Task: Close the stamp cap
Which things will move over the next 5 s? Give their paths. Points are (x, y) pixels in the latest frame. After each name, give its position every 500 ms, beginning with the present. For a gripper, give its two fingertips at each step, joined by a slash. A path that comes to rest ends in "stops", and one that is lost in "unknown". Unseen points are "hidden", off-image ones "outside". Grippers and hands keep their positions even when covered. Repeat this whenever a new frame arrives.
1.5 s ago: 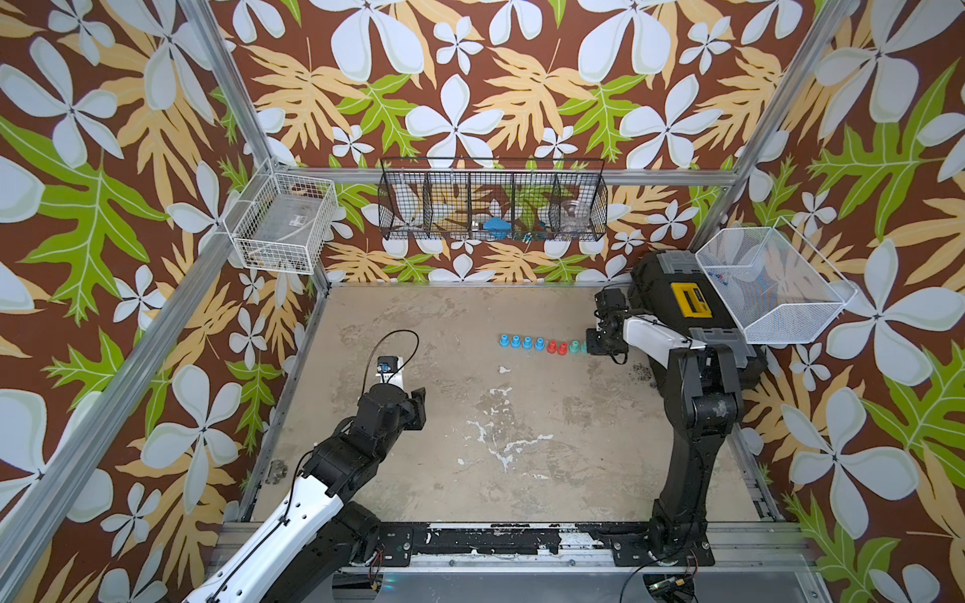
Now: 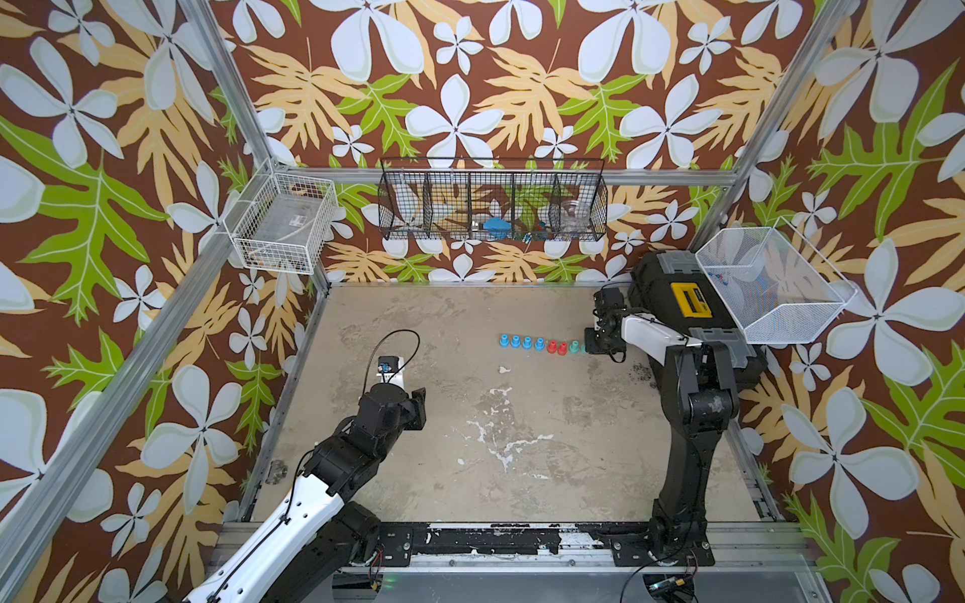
robot's left gripper: (402, 391)/(424, 391) (402, 391)/(424, 391) (402, 391)/(424, 391) (402, 391)/(424, 391) (402, 391)/(425, 391) (402, 391)/(424, 391) (401, 391)/(424, 390) (388, 386)/(423, 383) (386, 378)/(426, 375) (374, 389)/(415, 384) (356, 385)/(395, 376)
robot's right gripper: (594, 348)/(600, 348) (594, 348)/(600, 348) (593, 348)/(601, 348) (596, 341)/(605, 342) (598, 337)/(609, 338) (596, 338)/(608, 339) (603, 347)/(616, 348) (624, 359)/(645, 361) (622, 367)/(663, 373) (625, 383)/(667, 387) (620, 388)/(661, 393)

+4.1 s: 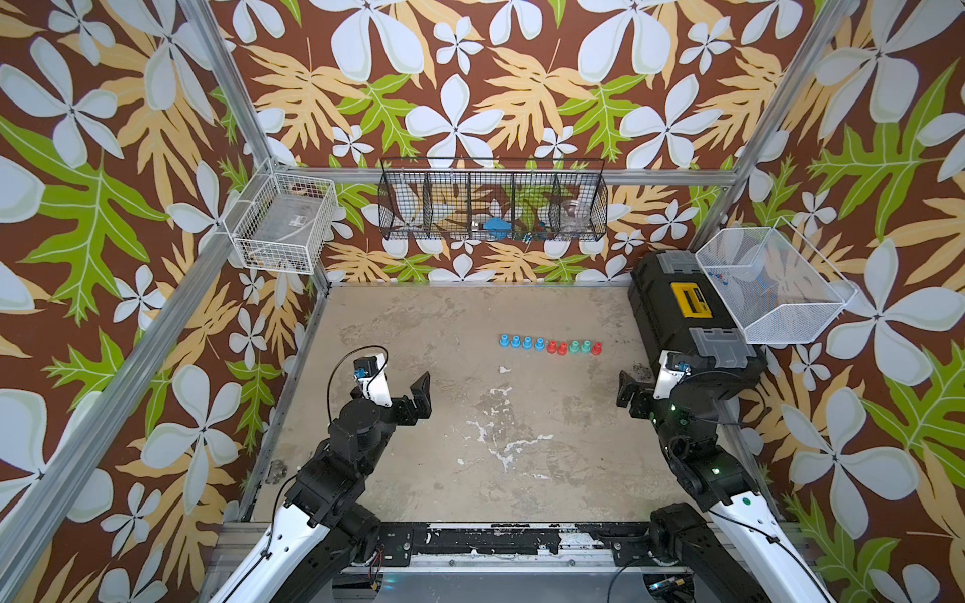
robot's left gripper: (387, 376)/(428, 375) (368, 390)/(409, 384) (357, 384)/(397, 375) (366, 371)/(404, 366) stops
robot's right gripper: (621, 373)/(663, 378) (624, 386)/(665, 391) (619, 393)/(660, 398) (614, 371)/(654, 375) (622, 373)/(663, 379) (623, 375)/(665, 381) (620, 375)/(661, 379) (621, 363)/(661, 368) stops

